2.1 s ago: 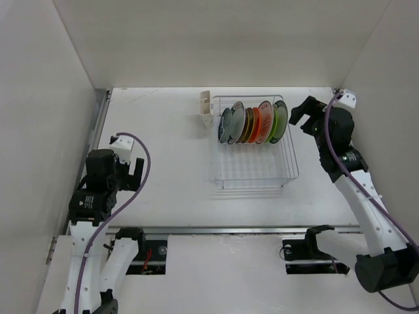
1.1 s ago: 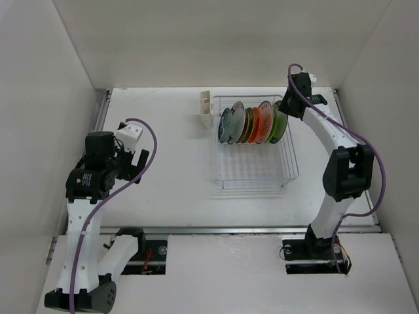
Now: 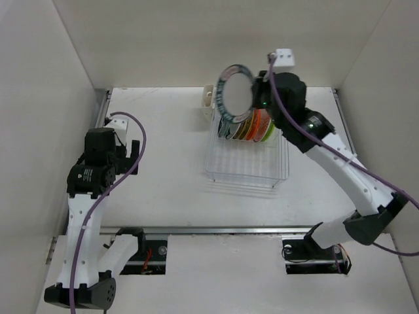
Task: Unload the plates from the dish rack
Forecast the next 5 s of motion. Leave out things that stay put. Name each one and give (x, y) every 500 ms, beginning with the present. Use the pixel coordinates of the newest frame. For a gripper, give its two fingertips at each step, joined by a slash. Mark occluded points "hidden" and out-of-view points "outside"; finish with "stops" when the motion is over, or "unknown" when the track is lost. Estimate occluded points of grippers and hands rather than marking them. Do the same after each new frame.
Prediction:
white plate with teal rim: (236, 94) (173, 159) (171, 167) stops
white wire dish rack: (247, 138) (247, 138) (249, 138) (249, 138) (250, 138) (250, 138) (252, 137) (255, 137) stops
robot's right gripper: (253, 86)/(253, 86) (182, 145)/(182, 145) (178, 150)/(189, 148) (187, 149)/(200, 147) (195, 146)/(210, 144) (210, 149)/(225, 148) (210, 152)/(213, 151) (217, 152)/(217, 152) (232, 120)/(255, 121) (280, 103)/(292, 108) (276, 107)/(285, 111)

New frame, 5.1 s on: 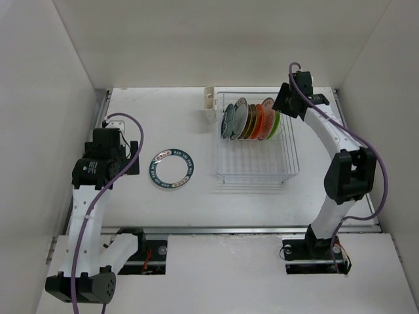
lime green plate: (273, 122) (273, 122) (273, 122) (274, 121) (278, 117) (284, 93) (234, 125) (183, 160) (183, 159) (177, 153) (167, 145)
robot's left gripper: (101, 168)/(131, 166) (101, 168)/(131, 168) (101, 168)/(131, 168) (102, 168)/(132, 168) (102, 168)/(131, 168) (112, 161)/(141, 163) (154, 146)/(170, 149) (166, 152)/(171, 153) (169, 155)/(170, 155) (170, 154)/(171, 154) (151, 146)/(152, 146)
robot's right gripper: (275, 108)/(285, 112) (281, 98)/(297, 106) (281, 109)/(290, 114) (275, 115)/(284, 119) (283, 117)/(284, 117) (308, 91)/(310, 92) (200, 145)/(201, 144) (189, 154)/(190, 154) (189, 154)/(189, 154) (185, 149)/(189, 147) (199, 116)/(215, 117)

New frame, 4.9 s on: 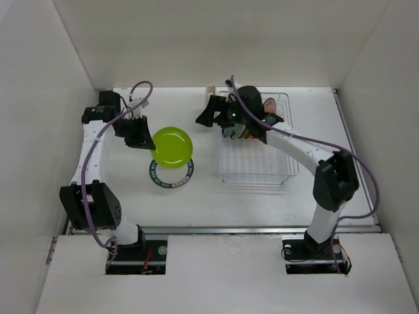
lime green plate: (172, 147) (138, 138) (130, 147) stops
white plate with orange sunburst: (266, 119) (266, 119) (266, 119) (270, 116) (254, 93) (224, 107) (192, 144) (171, 167) stops
robot's left gripper: (153, 147)/(155, 147) (123, 142)/(124, 141) (117, 154)/(119, 152) (112, 160)/(121, 153) (100, 149)/(115, 142) (106, 159)/(120, 153) (107, 162)/(122, 155) (107, 162)/(122, 155) (106, 161)/(121, 154) stops
robot's right gripper: (196, 121)/(211, 121) (263, 87)/(283, 96) (269, 106)/(282, 111) (278, 113)/(279, 113) (293, 78)/(294, 78) (198, 117)/(198, 117) (186, 145)/(186, 145) (189, 160)/(194, 160) (189, 144)/(205, 141) (263, 87)/(279, 91) (268, 110)/(278, 113)

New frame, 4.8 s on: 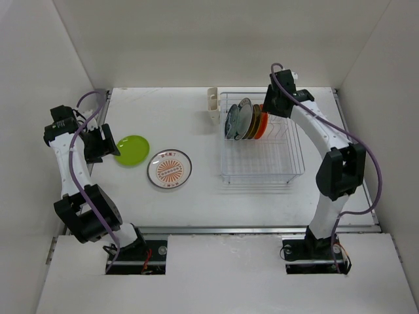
orange plate: (261, 122) (261, 122) (261, 122) (251, 115) (240, 108) (201, 125) (170, 146) (160, 150) (143, 144) (126, 143) (131, 149)
robot's left gripper: (103, 160)/(119, 154) (103, 160)/(119, 154) (103, 161)/(119, 155) (102, 154)/(119, 149) (114, 148)/(129, 144) (140, 147)/(154, 148) (146, 156)/(153, 156) (150, 157)/(151, 156) (129, 154)/(131, 153) (116, 151)/(117, 150) (116, 159)/(126, 154)
robot's right gripper: (267, 110)/(277, 113) (266, 116)/(274, 118) (266, 119)/(267, 119) (281, 109)/(282, 109) (272, 100)/(274, 100) (186, 140)/(187, 140) (171, 144)/(172, 144) (169, 147)/(173, 145) (177, 126)/(192, 127) (193, 108)/(212, 109) (203, 110)/(223, 111)

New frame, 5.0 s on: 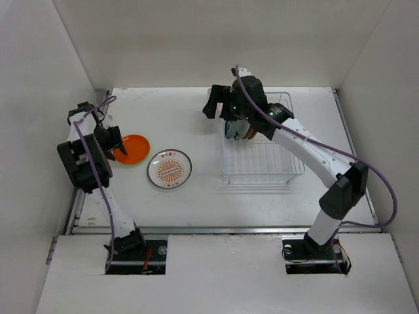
yellow patterned plate with brown rim: (255, 122) (255, 122) (255, 122) (255, 122) (268, 107) (213, 106) (175, 130) (155, 141) (143, 140) (132, 139) (131, 146)
robot's left gripper: (116, 159)/(126, 154) (110, 153)/(125, 148) (104, 150)/(122, 146) (106, 155)/(123, 151) (106, 155)/(124, 151) (107, 153)/(125, 149) (132, 149)/(151, 149) (148, 152)/(150, 151) (133, 145)/(134, 144) (121, 148)/(123, 147) (113, 160)/(131, 151)
robot's right gripper: (204, 109)/(225, 110) (263, 89)/(285, 98) (262, 116)/(275, 120) (261, 122)/(261, 122) (280, 107)/(281, 107) (227, 106)/(228, 106) (175, 136)/(175, 136) (173, 139)/(173, 138) (169, 135)/(182, 133) (192, 121)/(209, 119) (201, 121)/(220, 121)

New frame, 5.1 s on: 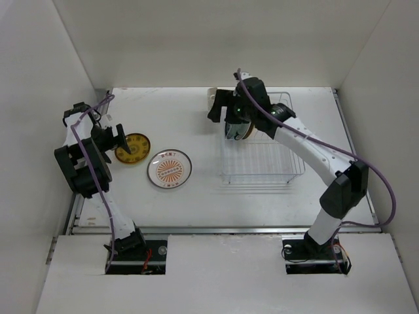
yellow patterned plate with brown rim: (249, 122) (249, 122) (249, 122) (251, 120) (261, 109) (229, 114) (170, 140) (156, 149) (157, 149) (144, 145) (130, 142)
robot's left gripper: (112, 161)/(131, 153) (97, 148)/(120, 142) (96, 151)/(120, 145) (95, 150)/(120, 144) (99, 151)/(123, 145) (121, 144)/(142, 140) (126, 147)/(143, 144) (138, 149)/(143, 147) (144, 150)/(145, 150) (129, 148)/(130, 147) (119, 151)/(121, 149)
robot's right gripper: (210, 115)/(229, 116) (255, 96)/(267, 100) (256, 110)/(268, 113) (254, 121)/(257, 122) (273, 106)/(274, 106) (230, 102)/(231, 102) (174, 143)/(174, 143) (165, 146)/(165, 146) (165, 147)/(168, 147) (176, 134)/(189, 135) (190, 115)/(206, 115)

